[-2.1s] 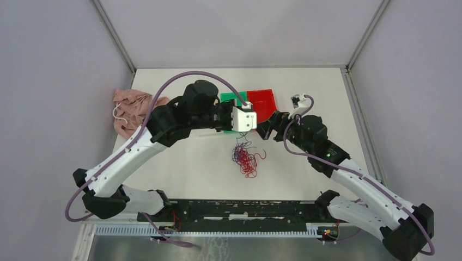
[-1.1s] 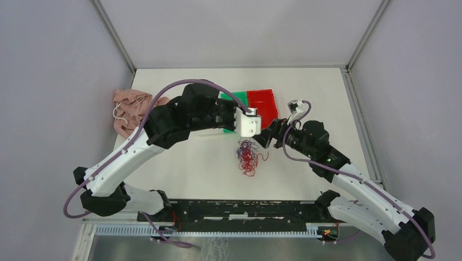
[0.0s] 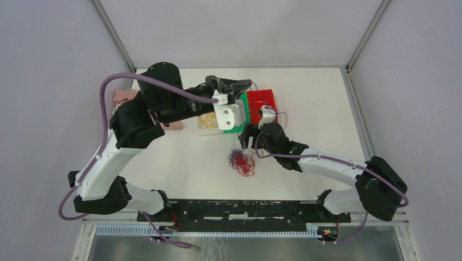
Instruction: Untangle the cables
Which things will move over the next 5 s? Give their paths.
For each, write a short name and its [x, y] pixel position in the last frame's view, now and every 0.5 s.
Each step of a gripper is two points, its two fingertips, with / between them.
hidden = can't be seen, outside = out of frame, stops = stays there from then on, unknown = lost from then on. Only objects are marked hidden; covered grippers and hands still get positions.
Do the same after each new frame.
red cable: [243, 164] [243, 168] [239, 179] [238, 182] [239, 182] stops
purple cable: [243, 134] [245, 88] [240, 74] [248, 72] [254, 74] [258, 74] [244, 51] [204, 38] [186, 60] [240, 63] [240, 79]
purple cable: [237, 156] [238, 160] [238, 166] [238, 167] [240, 167] [243, 165] [248, 164] [252, 163] stops
purple cable: [237, 158] [238, 162] [238, 170] [238, 171] [239, 171] [241, 170] [245, 169] stops
robot's left gripper: [252, 83]/[252, 83] [242, 25]/[242, 25] outside outside outside outside outside outside outside [236, 27]/[236, 27] [246, 33]/[246, 33]
robot's right gripper: [239, 136]/[255, 134] [242, 146]/[257, 144] [246, 146]/[262, 143] [238, 143]/[251, 133] [249, 132]/[265, 124] [241, 138]/[253, 127] [239, 148]/[252, 142] [255, 148]/[271, 144] [250, 134]/[267, 130] [249, 128]/[267, 124] [257, 121]/[275, 119]

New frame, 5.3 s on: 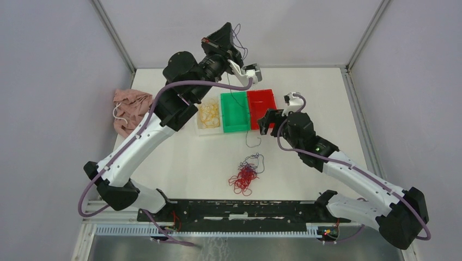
purple cable: [240, 90] [237, 67] [239, 91] [238, 111] [236, 113] [236, 113] [235, 114] [233, 114] stops
robot's left gripper: [232, 25]/[232, 25] [236, 29]/[236, 29] [240, 49]/[240, 49] [230, 75]/[230, 75] [235, 89]/[235, 89] [247, 91]/[247, 91] [243, 100]/[243, 100] [228, 102]/[228, 103] [233, 90]/[236, 103] [229, 98]/[231, 112] [220, 108]/[222, 128]
robot's right gripper: [259, 120]/[277, 119] [263, 121]/[281, 120] [266, 122]/[284, 122] [269, 124]/[287, 125] [273, 125]/[291, 126] [278, 125]/[295, 128] [280, 124]/[296, 127] [279, 125]/[295, 128] [278, 126]/[295, 129] [273, 130]/[289, 132] [253, 152]/[265, 153]

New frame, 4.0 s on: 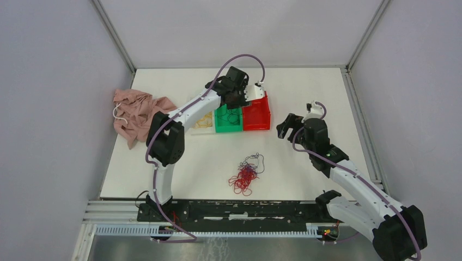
red cable: [243, 181] [243, 181] [243, 181] [243, 181] [245, 174] [240, 157] [236, 160] [235, 165] stops
purple cable: [253, 163] [253, 163] [253, 163] [253, 162] [250, 152] [241, 144] [236, 145] [234, 147] [234, 144] [235, 138] [237, 133]
purple cable: [248, 168] [248, 168] [248, 168] [248, 168] [248, 160] [240, 149] [235, 151] [233, 153] stops
robot's left gripper: [233, 91]/[235, 104] [229, 99]/[231, 114] [219, 109]/[222, 129] [217, 106]/[220, 127] [217, 103]/[220, 124] [222, 108]/[225, 131] [239, 121]/[239, 138] [240, 130]/[240, 130] [239, 120]/[239, 120] [241, 117]/[241, 117] [241, 110]/[241, 110]
robot's right gripper: [278, 126]/[295, 129] [272, 131]/[288, 133] [252, 153]/[264, 154] [253, 151]/[258, 152] [253, 137]/[253, 137] [241, 125]/[241, 125] [236, 126]/[236, 126] [235, 127]/[235, 126] [243, 123]/[253, 121] [236, 126]/[246, 123] [244, 128]/[244, 128]

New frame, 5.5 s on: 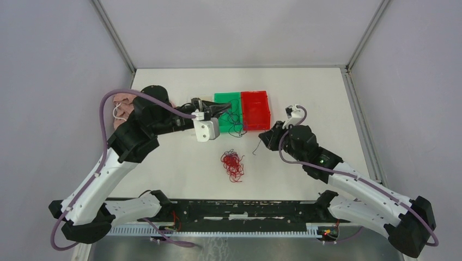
purple cable: [240, 127] [240, 118] [232, 108] [230, 112] [231, 110] [231, 108] [231, 111] stops
robot's left gripper: [231, 105]/[231, 105] [222, 83]/[222, 83] [228, 81]/[228, 81] [226, 87]/[226, 87] [229, 90]/[229, 90] [232, 76]/[232, 76] [224, 103]/[224, 103] [230, 99]/[232, 110] [228, 93]/[226, 112] [217, 103]/[217, 122] [208, 94]/[213, 115]
robot's right gripper: [260, 134]/[262, 134] [265, 136]/[267, 136] [255, 139]/[269, 138] [259, 135]/[274, 135] [262, 134]/[277, 135] [266, 134]/[280, 134] [267, 133]/[282, 134] [269, 135]/[284, 136] [267, 133]/[282, 134] [254, 132]/[263, 133] [231, 117]/[231, 117]

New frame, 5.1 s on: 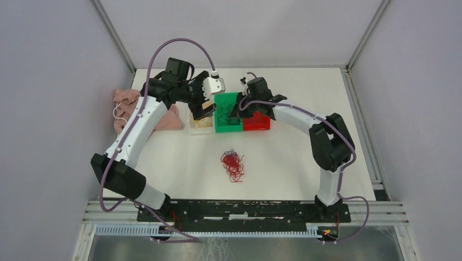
red cable: [232, 167] [232, 167] [232, 167] [232, 167] [232, 167] [232, 167] [232, 167] [233, 167] [234, 167] [224, 152] [218, 163]
purple cable: [230, 154] [230, 154] [230, 154] [230, 154] [230, 154] hidden hidden hidden hidden [217, 145] [211, 153]
robot's left gripper: [208, 94]/[213, 115] [206, 88]/[213, 109] [203, 97]/[210, 119] [200, 105]/[207, 127] [197, 101]/[206, 123] [196, 102]/[205, 124] [197, 102]/[205, 124] [197, 102]/[205, 124] [196, 102]/[205, 125] [201, 115]/[206, 139] [215, 128]/[215, 151]
robot's right gripper: [230, 117]/[231, 117] [229, 117]/[229, 117] [229, 119]/[229, 119] [228, 115]/[241, 112] [229, 150]/[237, 148] [224, 154]/[229, 152] [226, 152]/[234, 150] [227, 156]/[233, 154] [228, 152]/[228, 152] [222, 140]/[222, 140] [214, 150]/[214, 150]

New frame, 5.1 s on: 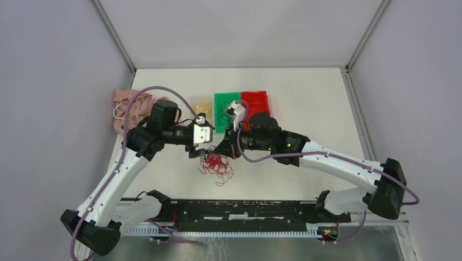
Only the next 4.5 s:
red cable: [217, 165] [217, 162] [217, 159] [219, 155] [221, 157] [221, 164] [227, 170] [236, 167] [241, 160] [239, 172]
purple cable: [210, 155] [211, 152] [213, 150] [215, 146] [217, 147] [219, 150] [223, 146] [226, 136] [228, 125] [211, 87]
robot's left gripper: [215, 130]/[215, 152] [216, 138]/[215, 153] [217, 143]/[217, 143] [217, 135]/[217, 135] [222, 137]/[222, 137] [223, 133]/[223, 133] [227, 124]/[227, 124] [227, 106]/[227, 106] [225, 89]/[225, 89] [186, 15]/[186, 15]
robot's right gripper: [214, 151]/[214, 151] [212, 152]/[212, 152] [209, 149]/[209, 149] [221, 143]/[226, 138] [218, 141]/[228, 137] [206, 140]/[215, 139] [207, 142]/[219, 141] [220, 153]/[231, 153] [236, 150]/[242, 151] [242, 153]/[255, 153]

